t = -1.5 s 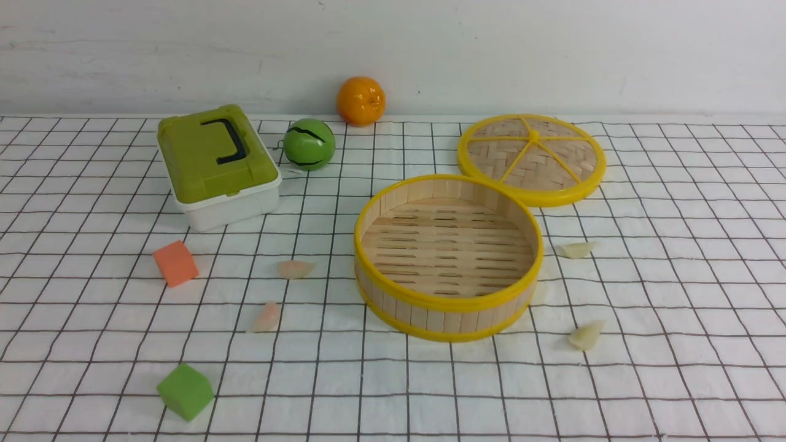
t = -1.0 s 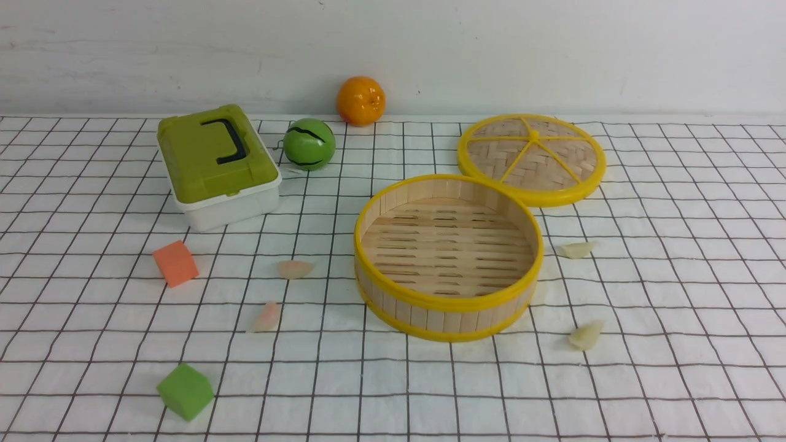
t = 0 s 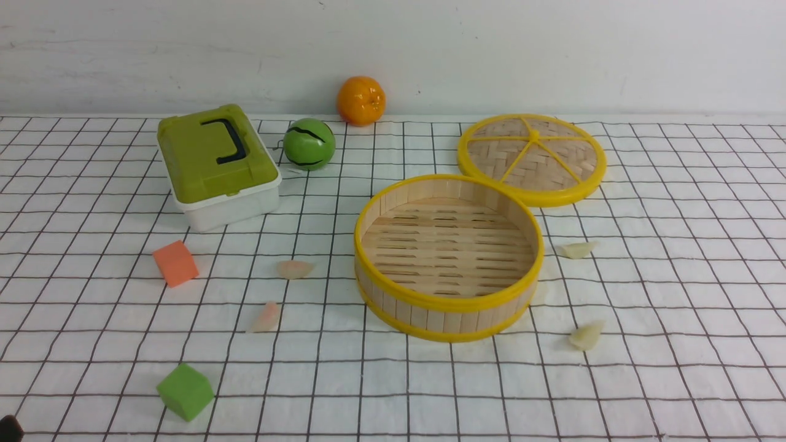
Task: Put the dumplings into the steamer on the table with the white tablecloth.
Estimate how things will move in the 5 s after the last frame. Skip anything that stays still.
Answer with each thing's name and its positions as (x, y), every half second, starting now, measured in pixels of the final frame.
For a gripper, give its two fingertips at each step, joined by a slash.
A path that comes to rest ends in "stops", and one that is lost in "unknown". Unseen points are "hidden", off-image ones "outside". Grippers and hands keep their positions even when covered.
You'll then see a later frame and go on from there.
pink dumpling: (267, 318) (267, 318) (267, 318) (267, 318) (266, 318) (274, 300) (323, 224) (358, 232) (394, 240) (408, 243) (408, 243)
robot's left gripper: outside/(10, 434) outside outside (150, 275)/(156, 274) (239, 299)/(268, 301) (265, 313)/(281, 317) (344, 180)/(361, 177) (399, 227)/(414, 222) (387, 226)/(425, 219) (272, 188)/(303, 186) (265, 225)/(296, 218)
robot's right gripper: outside outside outside outside (739, 398)/(739, 398) (714, 385)/(714, 385) (709, 380)/(710, 380) stops

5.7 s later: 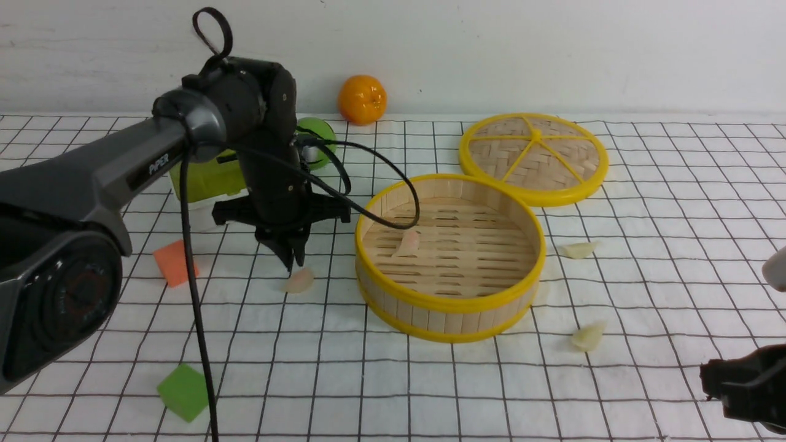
pink dumpling: (300, 280) (299, 280) (316, 260) (399, 190) (419, 238) (437, 248) stops
pale green dumpling: (587, 335) (587, 335) (587, 335) (587, 335) (587, 335) (587, 335) (587, 335) (587, 335) (589, 337) (574, 321) (491, 234)
robot's left gripper: (291, 260)/(300, 259) (289, 256)/(319, 265) (299, 272)/(313, 276) (424, 198)/(440, 197) (433, 232)/(449, 232) (429, 211)/(456, 211) outside outside outside outside outside
robot's right gripper: (704, 377)/(710, 376) (702, 375)/(709, 374) (701, 375)/(709, 374) (699, 371)/(708, 370) (697, 371)/(707, 370) (694, 370)/(704, 370) (653, 384)/(673, 384) (599, 329)/(622, 332) (572, 327)/(602, 330) (578, 306)/(591, 305) (477, 224)/(488, 224)

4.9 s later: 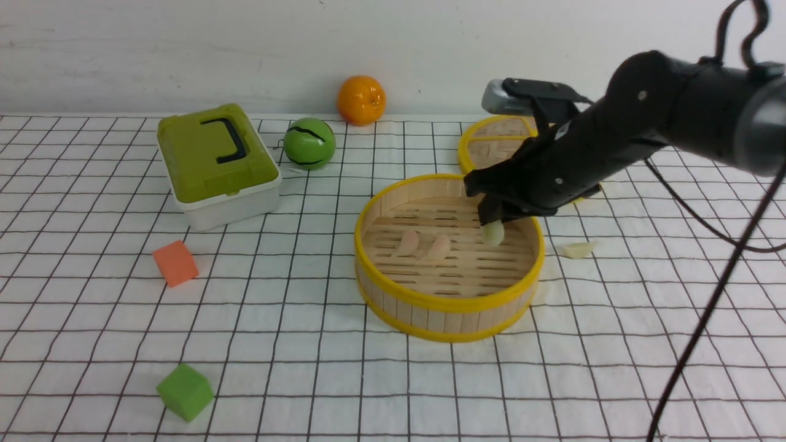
pale green dumpling: (493, 230) (485, 252) stops
pale green dumpling: (577, 249) (577, 249) (577, 249) (582, 245) (589, 240) (596, 235) (474, 223) (466, 236) (463, 250) stops
robot's right gripper: (483, 215)/(494, 215) (463, 245)/(488, 248) (546, 163)/(584, 170) (560, 228)/(591, 234) (576, 251)/(591, 251) (580, 229)/(593, 229) (462, 212)/(473, 211) (450, 230)/(460, 227) (443, 247)/(470, 237) (498, 123)/(518, 113) outside

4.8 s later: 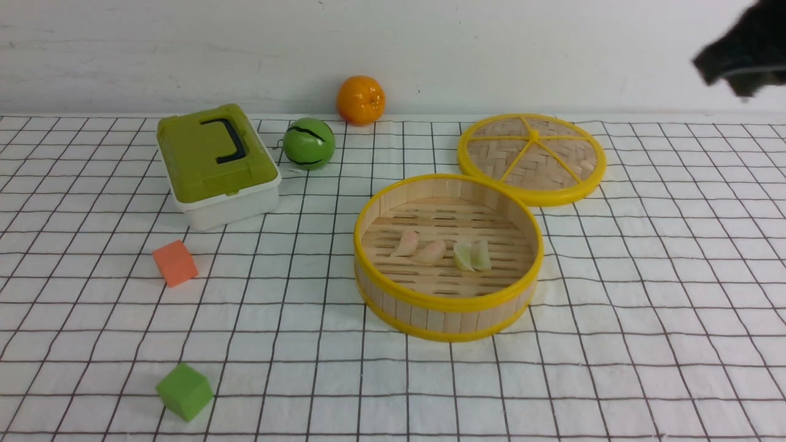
robot's right gripper: (739, 80)/(739, 80) outside outside outside outside outside outside stops

